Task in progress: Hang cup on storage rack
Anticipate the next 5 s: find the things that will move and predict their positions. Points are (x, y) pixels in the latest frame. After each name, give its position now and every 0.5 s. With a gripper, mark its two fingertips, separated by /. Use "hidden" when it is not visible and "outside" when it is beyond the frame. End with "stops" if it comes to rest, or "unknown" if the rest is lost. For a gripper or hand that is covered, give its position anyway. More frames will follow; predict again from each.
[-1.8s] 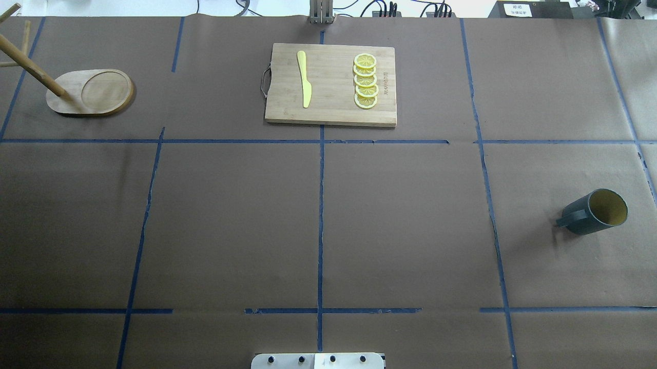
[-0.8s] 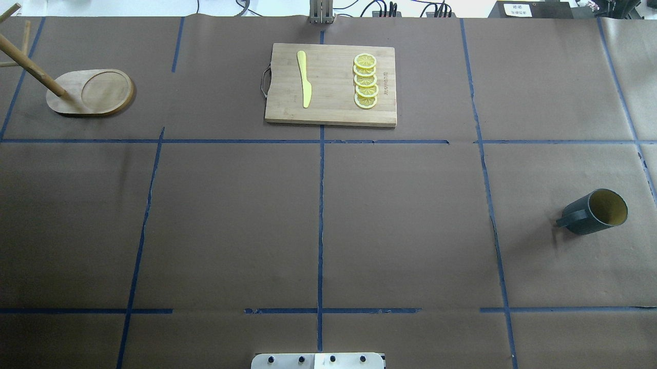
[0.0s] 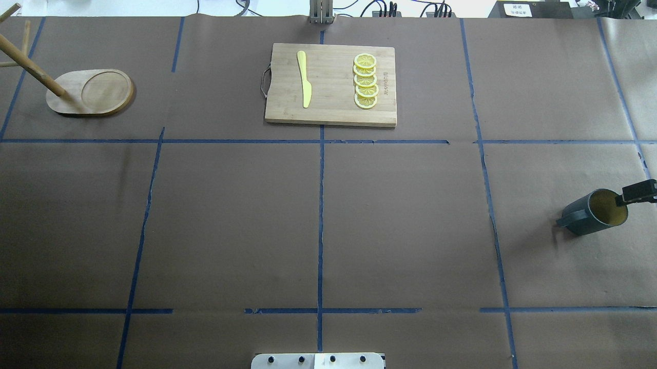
dark teal cup: (593, 212) (593, 212) (593, 212) (593, 212) (587, 214) (552, 203) (466, 191) (383, 185) (354, 193) (325, 201) (319, 203)
robot's right gripper: (608, 202)/(644, 205) (602, 213)/(639, 217) (584, 217)/(618, 225) (589, 221)/(610, 228) (594, 222)/(596, 222) (566, 214)/(568, 215) (482, 184)/(484, 184) (383, 190)/(385, 191) (336, 201)/(337, 201) (325, 202)/(337, 205) (317, 167)/(354, 178)

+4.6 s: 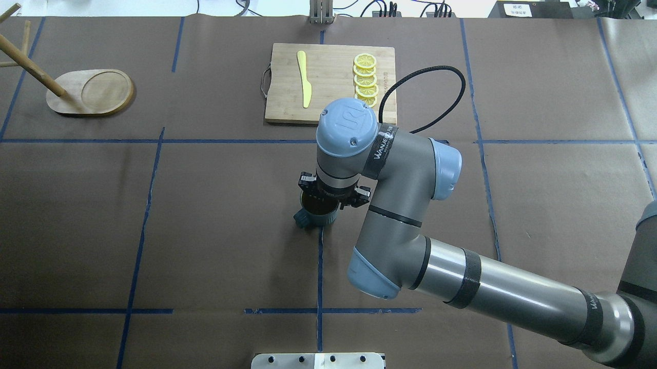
robot's left gripper: outside outside outside outside outside (49, 117)/(69, 142) (171, 144)/(189, 174) (253, 198)/(273, 231) (285, 214)/(306, 247) (291, 216)/(312, 248) (295, 211)/(317, 241)
robot's right gripper: (320, 199)/(337, 203) (322, 156)/(364, 168) (395, 111)/(438, 117) (516, 103)/(556, 100) (648, 154)/outside outside outside stops

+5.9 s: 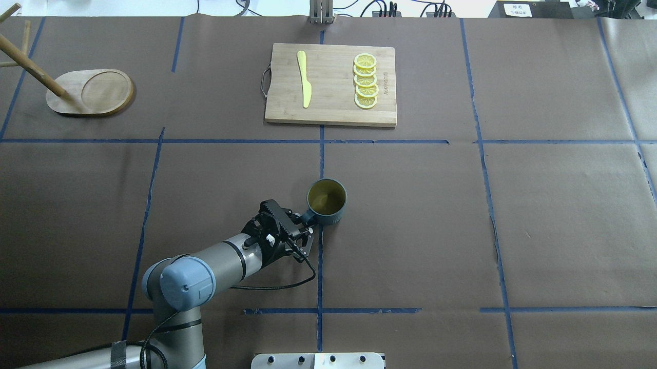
dark teal cup: (325, 202) (321, 180) (312, 149) (262, 77) (211, 11) (146, 7) (81, 3) (51, 3) (44, 10) (35, 19) (32, 21)
robot's left gripper: (306, 217)/(313, 226) (309, 207)/(315, 213) (308, 180)/(315, 182) (287, 122)/(290, 115) (212, 14)/(207, 3) outside outside outside (41, 11)/(32, 1) (33, 23)/(24, 14) (32, 27)/(23, 17)

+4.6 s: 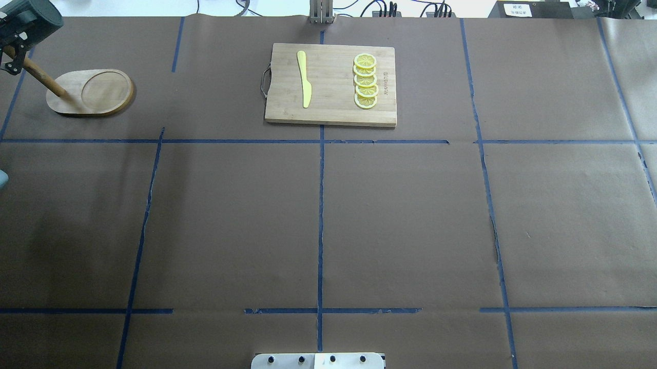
robot's left gripper: (32, 24)/(23, 15) (32, 27)/(23, 18) (39, 41)/(5, 7) (25, 53)/outside (13, 70)/outside (17, 115)/(9, 96) outside/(11, 137) outside outside outside outside

